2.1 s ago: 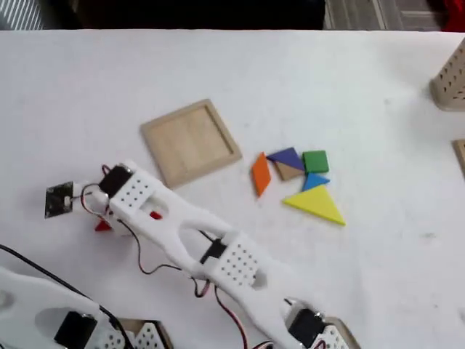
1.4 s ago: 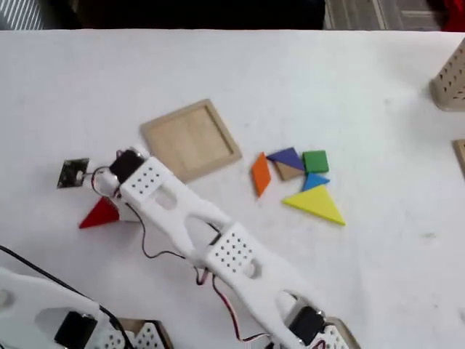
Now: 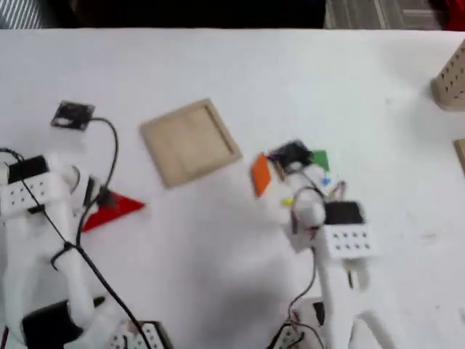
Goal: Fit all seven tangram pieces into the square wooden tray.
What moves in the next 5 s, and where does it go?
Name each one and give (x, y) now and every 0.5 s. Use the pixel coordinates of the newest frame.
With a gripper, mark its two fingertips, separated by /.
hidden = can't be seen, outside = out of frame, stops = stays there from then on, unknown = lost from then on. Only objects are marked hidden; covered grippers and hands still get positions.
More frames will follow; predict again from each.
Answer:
left gripper: (115, 204)/(94, 198) (118, 226)/(102, 212) (123, 221)/(112, 205) (124, 218)/(113, 199) (122, 216)/(110, 191) (121, 219)/(109, 195) (120, 227)/(107, 207) (123, 223)/(108, 204) (127, 219)/(109, 202) (123, 224)/(106, 206) (117, 216)/(108, 204)
right gripper: (297, 243)/(314, 234) (305, 273)/(322, 264) stops

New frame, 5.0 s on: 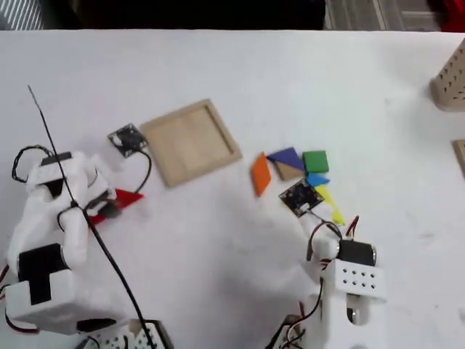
red triangle tangram piece: (110, 203) (109, 193) (107, 183) (105, 174) stops
left gripper: (117, 216)/(108, 204) (120, 205)/(107, 194) (123, 193)/(106, 184) (126, 182)/(105, 174) (121, 180)/(104, 169) (116, 177)/(100, 161) (108, 176)/(94, 157) (107, 187)/(93, 167) (107, 189)/(93, 168) (104, 182)/(93, 160) (105, 181)/(94, 159)

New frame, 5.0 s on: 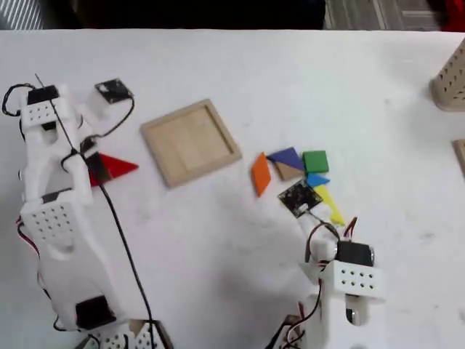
red triangle tangram piece: (104, 172) (102, 168) (102, 167) (102, 167) (102, 167) (109, 158) (116, 148) (120, 144) (121, 141) (118, 144) (105, 155)
left gripper: (105, 181)/(94, 159) (104, 177)/(94, 157) (104, 175)/(94, 156) (106, 174)/(94, 155) (109, 184)/(97, 160) (110, 175)/(100, 156) (110, 166)/(103, 151) (107, 157)/(102, 146) (119, 141)/(112, 134) (140, 133)/(130, 128) (131, 150)/(123, 144)

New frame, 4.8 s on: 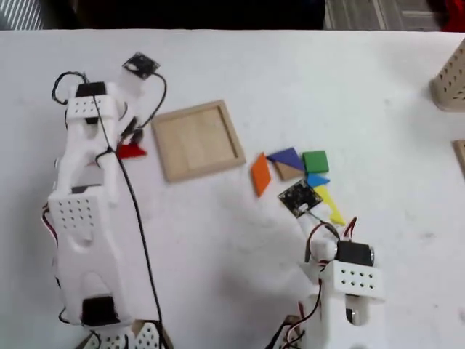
red triangle tangram piece: (113, 148) (93, 165) (89, 169) stops
left gripper: (137, 143)/(127, 137) (121, 161)/(116, 153) (120, 170)/(112, 165) (113, 172)/(103, 172) (114, 150)/(103, 156) (129, 154)/(104, 172) (126, 147)/(101, 167) (120, 154)/(96, 171) (116, 132)/(92, 151) (99, 126)/(88, 139) (103, 141)/(94, 148)

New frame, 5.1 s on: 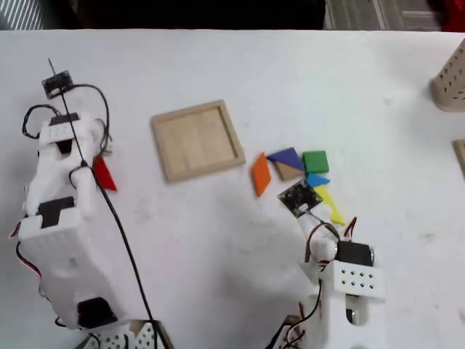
red triangle tangram piece: (90, 170) (94, 204) stops
left gripper: (105, 145)/(95, 151) (115, 177)/(100, 179) (118, 190)/(103, 190) (124, 187)/(94, 195) (121, 185)/(92, 194) (116, 188)/(87, 198) (119, 192)/(86, 199) (122, 197)/(86, 201) (123, 201)/(85, 203) (123, 204)/(85, 206) (127, 206)/(85, 207)

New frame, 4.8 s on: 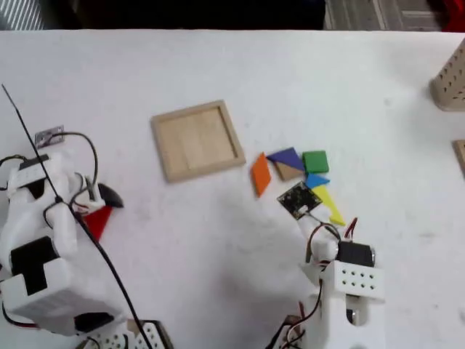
red triangle tangram piece: (95, 208) (95, 203) (96, 202) (97, 201) (97, 201) (97, 201) (97, 197) stops
left gripper: (124, 207)/(85, 208) (131, 204)/(86, 206) (134, 197)/(87, 202) (133, 195)/(87, 201) (130, 197)/(87, 202) (127, 198)/(87, 203) (121, 198)/(88, 202) (119, 202)/(92, 203) (114, 188)/(91, 191) (101, 185)/(77, 191) (124, 183)/(100, 190)

